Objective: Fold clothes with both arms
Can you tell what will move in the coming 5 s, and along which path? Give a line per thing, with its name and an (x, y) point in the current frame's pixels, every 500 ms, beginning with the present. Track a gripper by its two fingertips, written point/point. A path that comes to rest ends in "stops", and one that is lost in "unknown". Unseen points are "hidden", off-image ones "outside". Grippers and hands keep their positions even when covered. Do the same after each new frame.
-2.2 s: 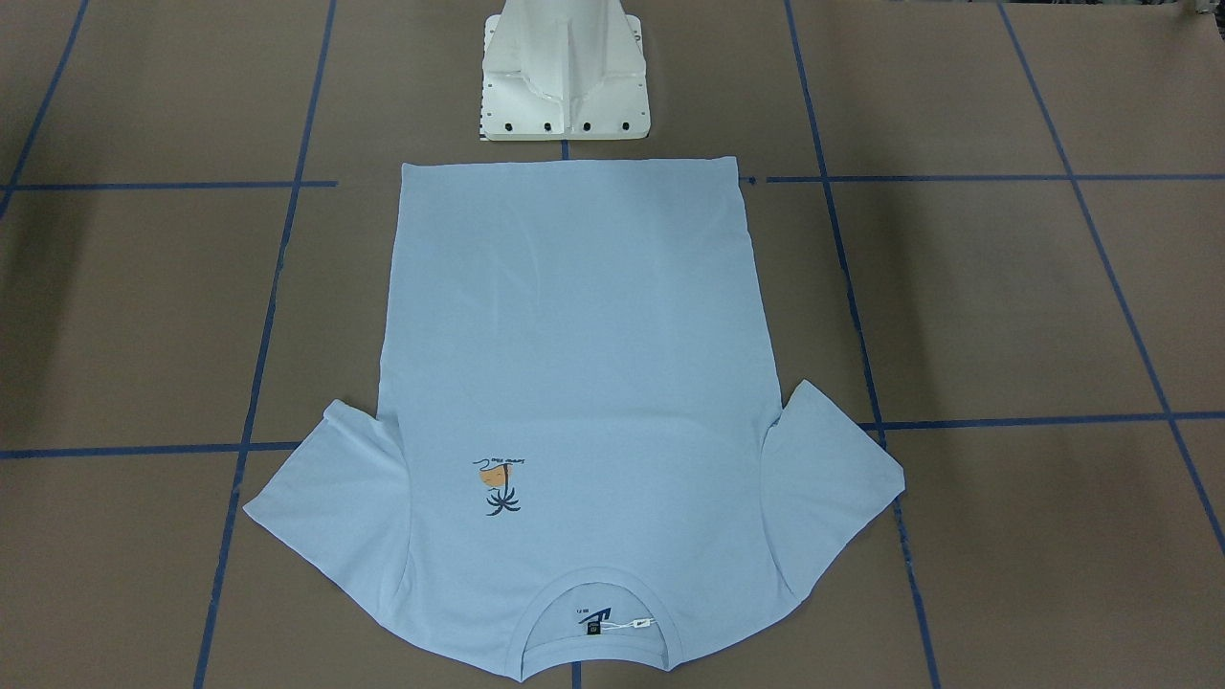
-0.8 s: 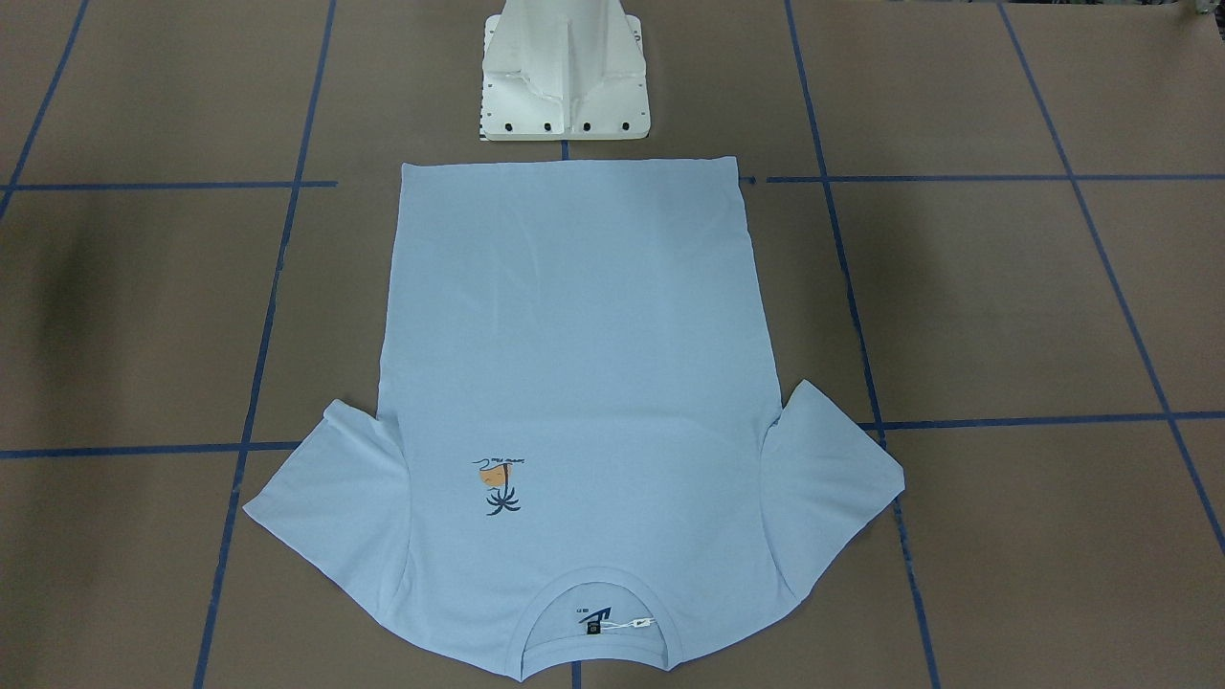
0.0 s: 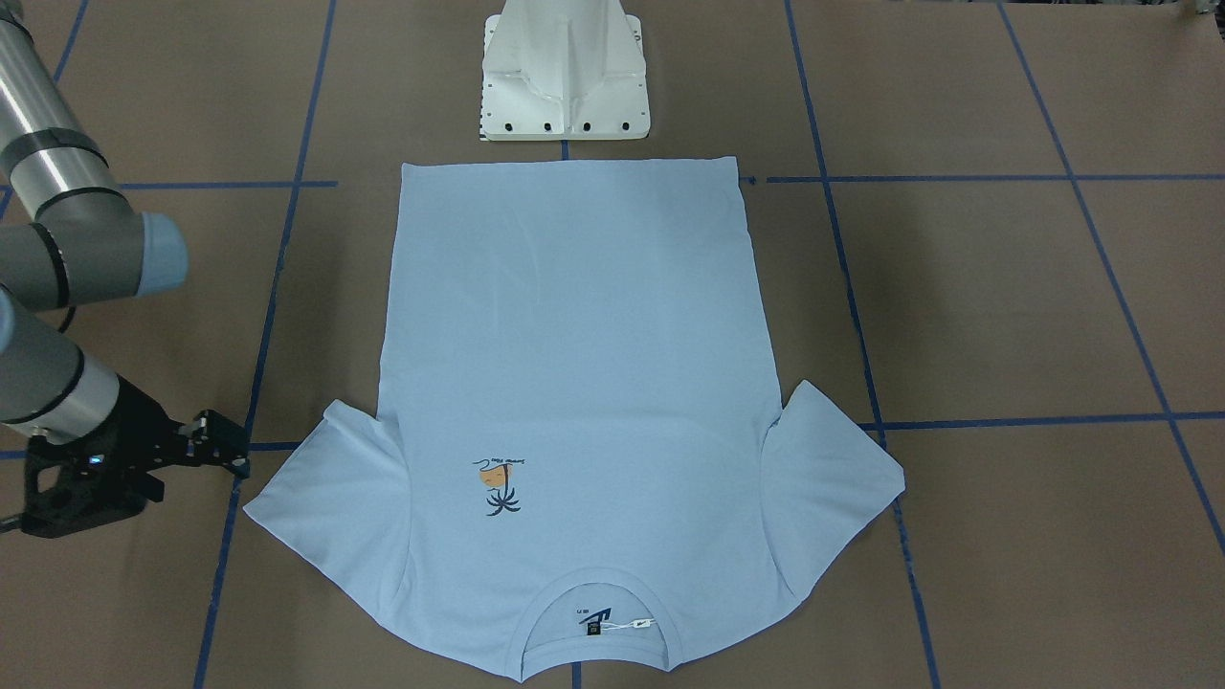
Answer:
robot's left gripper: outside outside outside outside outside outside outside outside (1196, 418)/(1120, 416) (998, 437)/(932, 448) (938, 459)/(877, 472)
robot's right gripper: (277, 483)/(199, 504) (292, 494)/(217, 514) (283, 504)/(240, 516) (270, 510)/(269, 510) (324, 484)/(323, 485) (435, 500)/(434, 500) (504, 547)/(497, 548) (537, 532)/(474, 545) (487, 473)/(403, 477) (320, 440)/(230, 441) (251, 389)/(154, 402)

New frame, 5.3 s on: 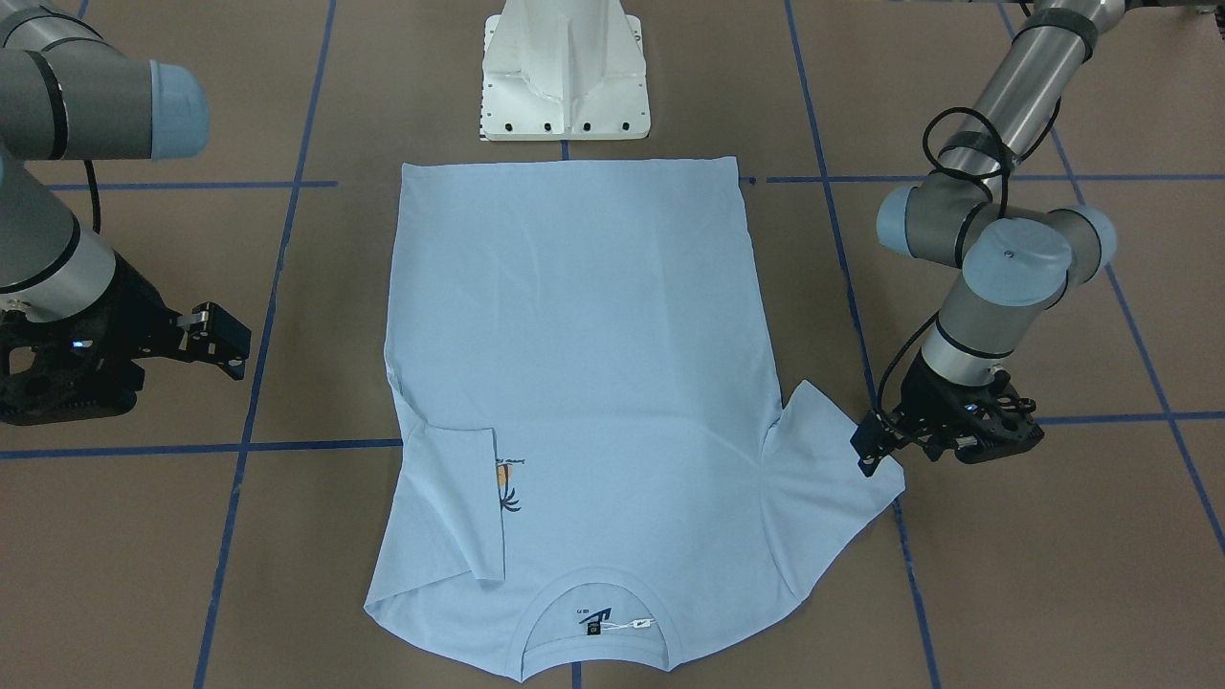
robot's left gripper: (925, 455)/(865, 468) (911, 452)/(854, 464) (914, 464)/(861, 476) (911, 468)/(866, 478) (885, 476)/(881, 477) (855, 467)/(854, 467) (727, 474)/(726, 474) (668, 503)/(663, 505) (693, 463)/(635, 474) (783, 363)/(714, 361) (843, 281)/(773, 272)
robot's right gripper: (240, 372)/(147, 382) (256, 368)/(167, 377) (272, 366)/(185, 373) (274, 366)/(187, 373) (275, 366)/(187, 374) (274, 366)/(187, 373) (275, 365)/(188, 373) (273, 368)/(187, 374) (292, 366)/(207, 373) (395, 308)/(323, 313) (441, 202)/(378, 203)

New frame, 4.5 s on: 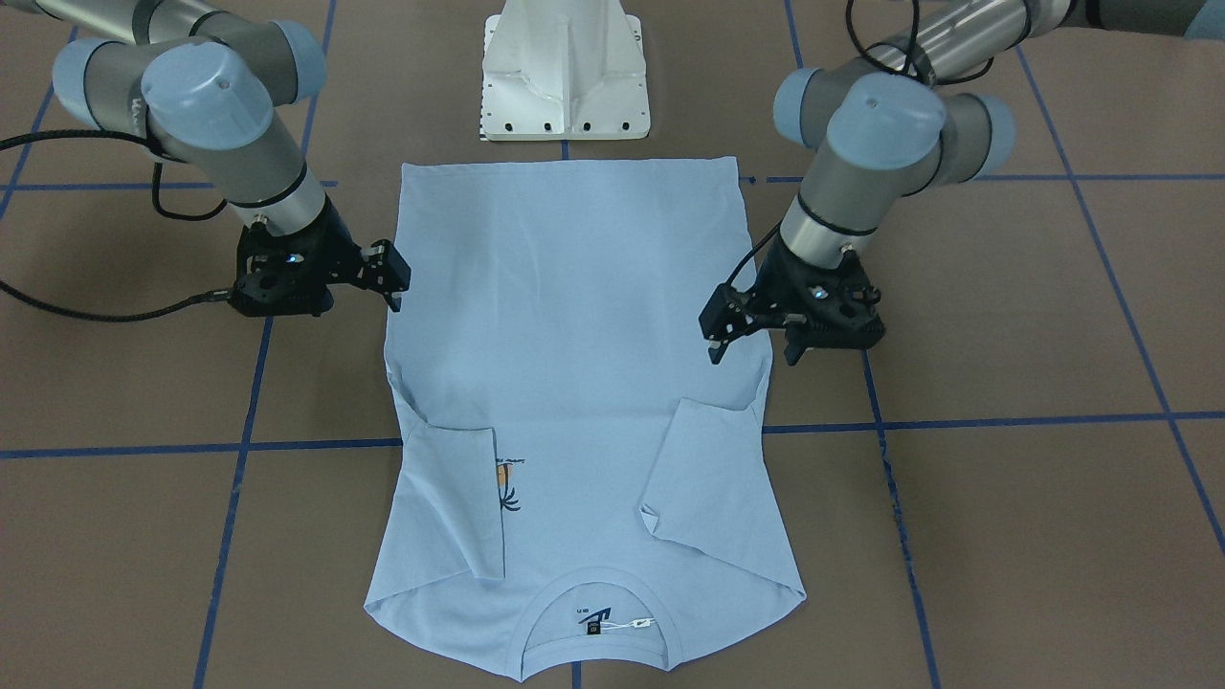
robot's left gripper: (786, 359)/(716, 357) (843, 280)/(774, 271) (845, 268)/(775, 257) (844, 264)/(774, 253) (847, 265)/(777, 254) (848, 266)/(778, 255) (849, 266)/(779, 255) (845, 227)/(783, 226) (780, 177)/(728, 188) (756, 157)/(707, 171) (754, 159)/(709, 173)
robot's right gripper: (396, 305)/(324, 309) (442, 200)/(379, 201) (442, 173)/(384, 171) (434, 174)/(377, 172) (433, 177)/(385, 175) (420, 180)/(402, 179) (413, 179)/(412, 179) (413, 169)/(412, 169) stops

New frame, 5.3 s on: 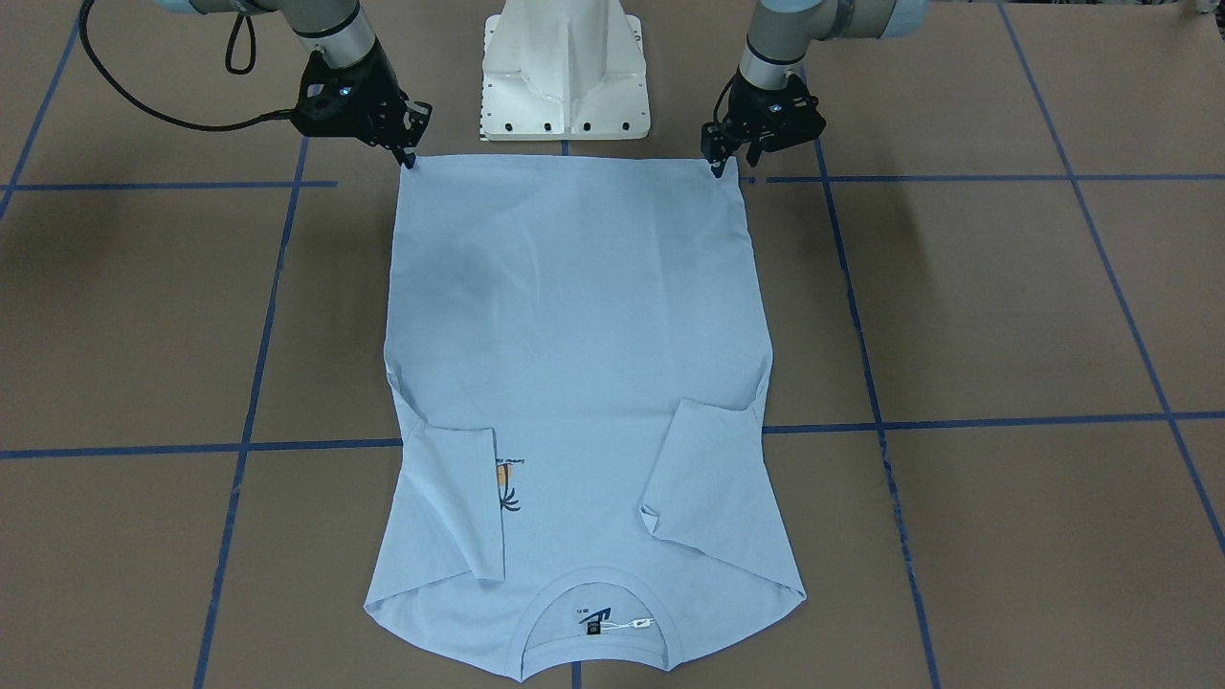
light blue T-shirt: (580, 419) (580, 419) (580, 419) (579, 411) (576, 382) (572, 353) (565, 306) (560, 284) (562, 317) (564, 345) (567, 364)
robot's left gripper: (747, 164)/(715, 174) (744, 166)/(716, 174) (740, 165)/(716, 172) (729, 166)/(718, 170) (722, 161)/(721, 161) (717, 115)/(717, 115) (704, 42)/(704, 42) (699, 21)/(699, 22) (711, 91)/(711, 91) (723, 156)/(723, 156) (747, 221)/(746, 222)
robot's right gripper: (410, 165)/(409, 165) (410, 165)/(409, 165) (409, 166)/(407, 166) (408, 166)/(407, 166) (407, 165)/(406, 165) (406, 123)/(405, 123) (371, 46)/(370, 46) (373, 45)/(373, 45) (381, 133)/(380, 133) (379, 228)/(378, 228) (366, 289)/(365, 289)

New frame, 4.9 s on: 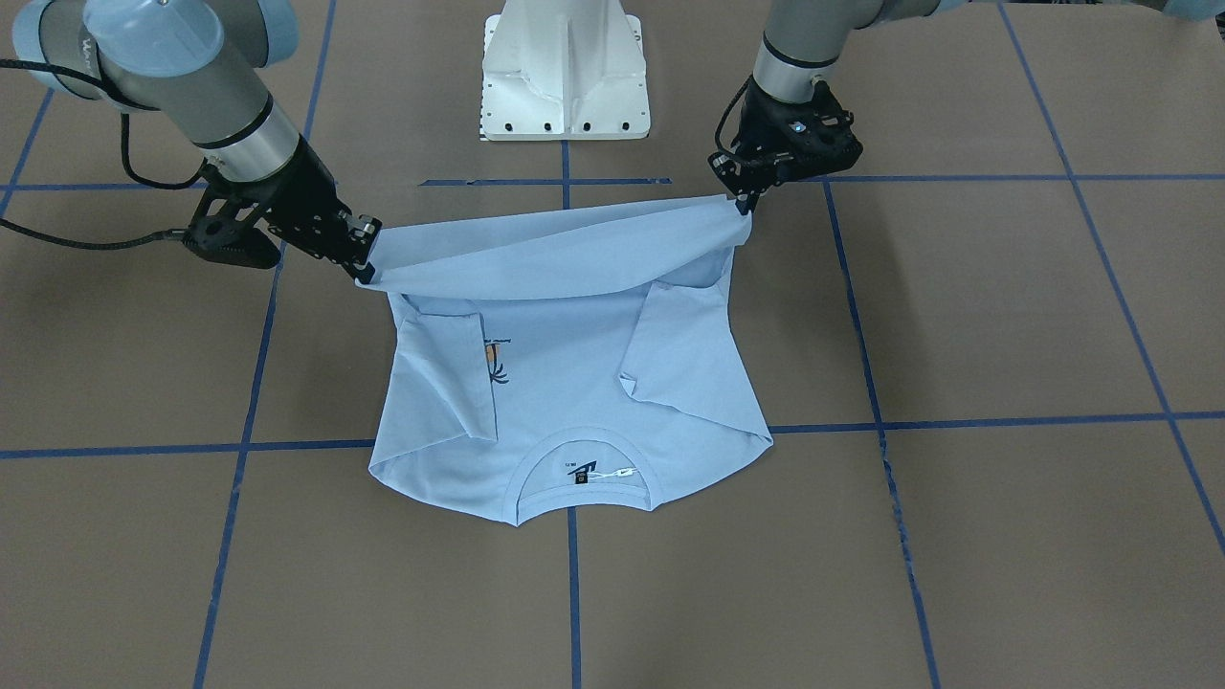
robot's left gripper: (742, 210)/(741, 210) (770, 305)/(769, 305) (788, 386)/(788, 386) (792, 413)/(792, 413) (788, 414)/(787, 414) (780, 414)/(779, 414) (794, 407)/(762, 418) (808, 386)/(747, 406) (805, 356)/(742, 375) stops
robot's right gripper: (370, 278)/(369, 278) (364, 368)/(363, 368) (378, 425)/(376, 424) (364, 451)/(362, 451) (368, 450)/(367, 450) (370, 447)/(369, 447) (393, 450)/(354, 439) (404, 410)/(339, 400) (407, 319)/(346, 317) (412, 293)/(355, 291) (402, 293)/(370, 292)

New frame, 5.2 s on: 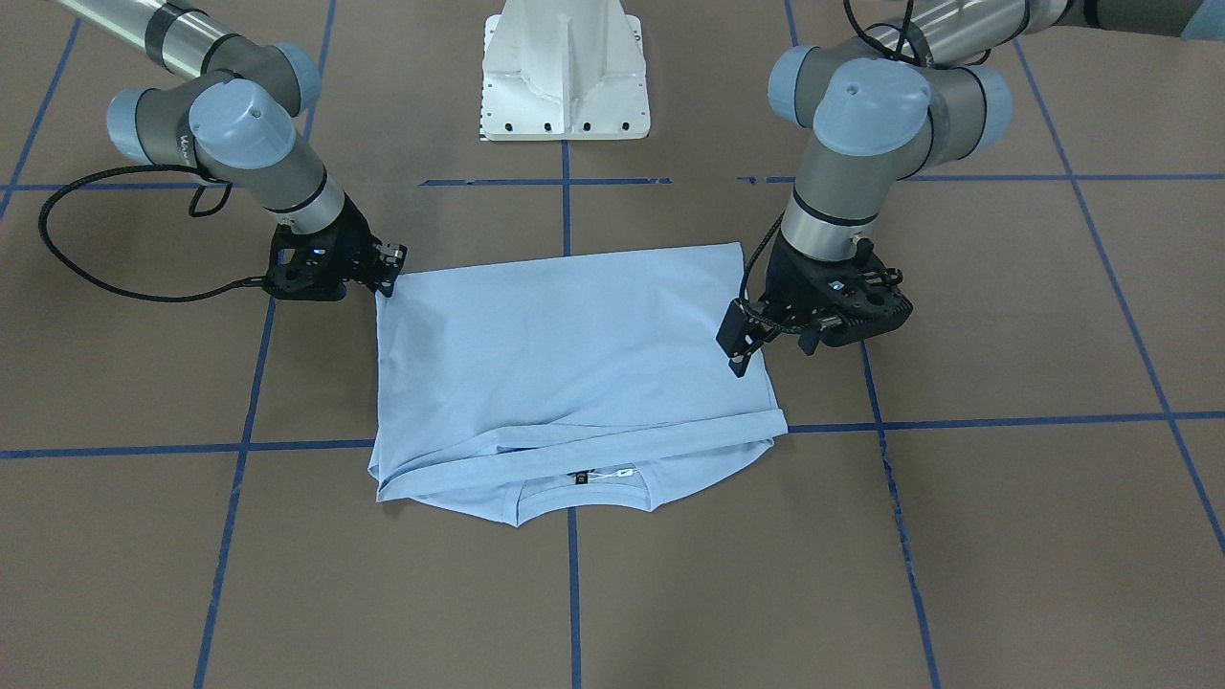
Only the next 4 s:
light blue T-shirt: (570, 383) (535, 351) (512, 310) (490, 267) (484, 255) stops
robot's left gripper: (802, 351)/(738, 370) (802, 351)/(738, 370) (801, 350)/(738, 369) (798, 345)/(734, 363) (758, 287)/(702, 306) (693, 214)/(651, 242) (686, 199)/(651, 227) (685, 204)/(654, 230) (685, 209)/(656, 232)
robot's right gripper: (392, 292)/(381, 292) (367, 244)/(365, 244) (378, 135)/(376, 135) (392, 90)/(374, 92) (413, 126)/(356, 135) (394, 142)/(336, 155) (385, 158)/(325, 171) stops

